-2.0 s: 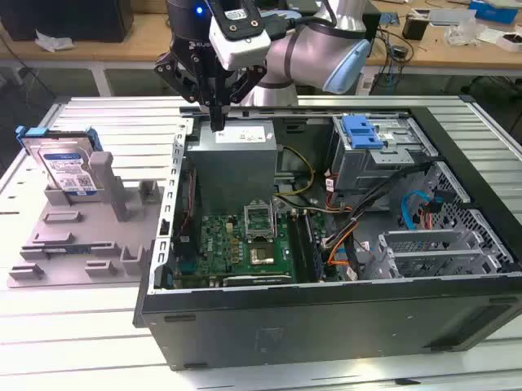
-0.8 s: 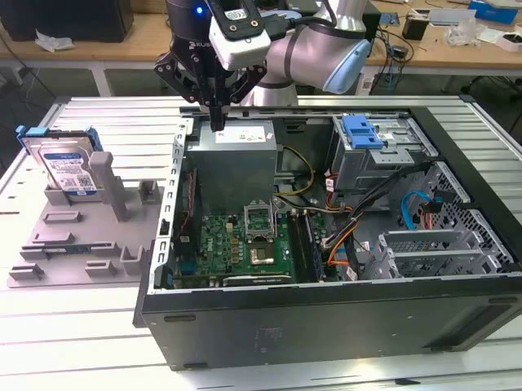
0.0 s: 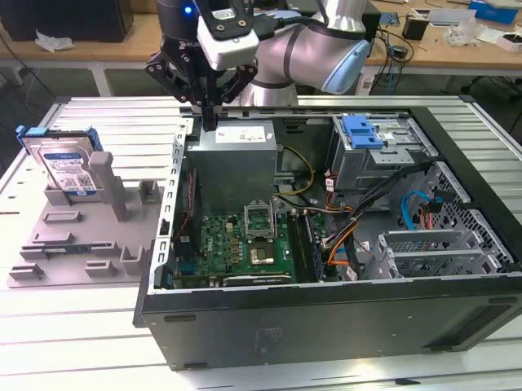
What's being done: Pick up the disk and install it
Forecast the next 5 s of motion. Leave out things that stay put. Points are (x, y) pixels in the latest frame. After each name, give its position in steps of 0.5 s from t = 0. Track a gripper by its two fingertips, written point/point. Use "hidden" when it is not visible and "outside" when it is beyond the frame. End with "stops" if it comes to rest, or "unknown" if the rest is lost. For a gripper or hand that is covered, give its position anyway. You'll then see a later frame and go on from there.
gripper: (213, 128)/(212, 128) (199, 127)/(199, 127) (182, 124)/(181, 124) (166, 121)/(166, 121) (156, 118)/(156, 118) (146, 115)/(146, 115) (133, 115)/(133, 115) (118, 115)/(117, 115) (105, 113)/(104, 113) (93, 112)/(92, 112) (77, 110)/(77, 110)

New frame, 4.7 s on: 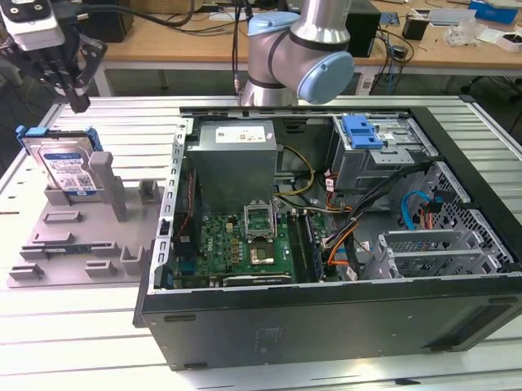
gripper: (86, 111)/(85, 111) (71, 109)/(71, 109) (60, 108)/(59, 108) (49, 106)/(49, 106) (47, 106)/(47, 106) (47, 106)/(47, 106) (47, 106)/(47, 106) (46, 105)/(45, 105) (43, 106)/(43, 106) (47, 105)/(34, 107) (48, 104)/(28, 108)

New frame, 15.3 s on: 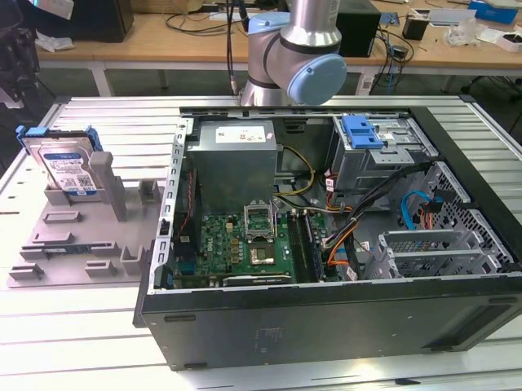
gripper: (38, 111)/(30, 123) (38, 111)/(30, 123) (38, 112)/(30, 124) (38, 114)/(31, 126) (38, 117)/(31, 129) (40, 118)/(32, 131) (42, 121)/(35, 133) (44, 124)/(36, 136) stops

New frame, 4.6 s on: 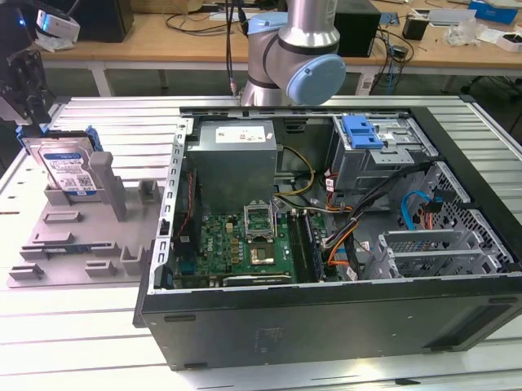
gripper: (44, 125)/(37, 137) (45, 126)/(38, 138) (46, 125)/(37, 140) (46, 127)/(38, 142) (45, 128)/(37, 143) (46, 129)/(37, 144) (47, 130)/(38, 145) (48, 132)/(39, 147) (49, 135)/(41, 150) stops

